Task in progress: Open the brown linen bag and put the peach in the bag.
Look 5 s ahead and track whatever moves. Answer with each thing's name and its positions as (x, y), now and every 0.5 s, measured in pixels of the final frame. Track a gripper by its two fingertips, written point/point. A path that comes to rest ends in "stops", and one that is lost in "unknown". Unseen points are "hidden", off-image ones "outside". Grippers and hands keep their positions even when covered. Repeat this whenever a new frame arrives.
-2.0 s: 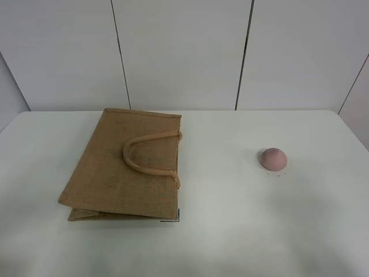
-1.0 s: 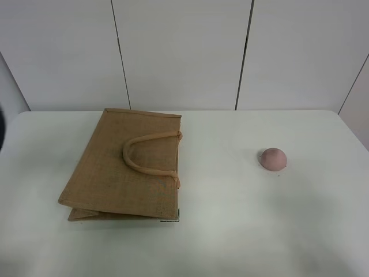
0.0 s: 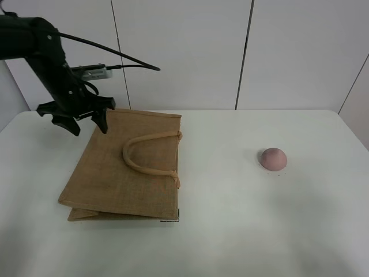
brown linen bag: (128, 166) (128, 166) (128, 168) (129, 168) (127, 168) (126, 163) (127, 157) (126, 149) stops
left gripper: (77, 136)/(105, 133) (109, 146)/(135, 146) (116, 158)/(140, 158) (123, 161)/(134, 161) (119, 151)/(126, 152) (112, 107)/(120, 109) (103, 62)/(111, 64) (90, 36)/(99, 39) stops
right gripper: outside outside outside outside outside outside outside outside outside (292, 142)/(334, 139) (269, 151)/(305, 148)

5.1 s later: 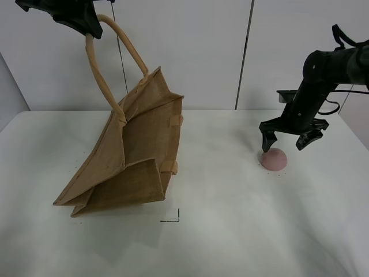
pink peach: (274, 159) (274, 159) (274, 159) (268, 129) (217, 91) (165, 111) (139, 137) (137, 153) (137, 156) stops
right gripper: (265, 152)/(300, 150) (256, 161)/(288, 158) (265, 165)/(284, 159) (264, 134)/(276, 125) (212, 97)/(223, 88) (161, 117)/(169, 108) (135, 144)/(142, 134) (132, 139)/(152, 126) (166, 133)/(195, 120) (228, 122)/(259, 116) (263, 119)/(298, 118)

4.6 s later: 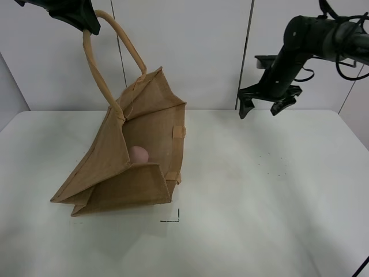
brown linen bag: (130, 151) (130, 151) (130, 151) (130, 151) (130, 151) (131, 151) (131, 152) (132, 158) (133, 167) stops
left gripper: (87, 33)/(97, 35) (87, 33)/(97, 35) (87, 33)/(97, 35) (87, 33)/(97, 35) (87, 33)/(97, 36) (88, 36)/(97, 38) (88, 39)/(98, 41) (104, 73)/(113, 75) (129, 128)/(137, 129) (112, 126)/(135, 128) (78, 133)/(107, 136)
right gripper: (242, 119)/(273, 115) (269, 119)/(304, 118) (296, 128)/(337, 130) (334, 190)/(355, 191) (367, 245)/(368, 246) outside outside outside outside outside outside

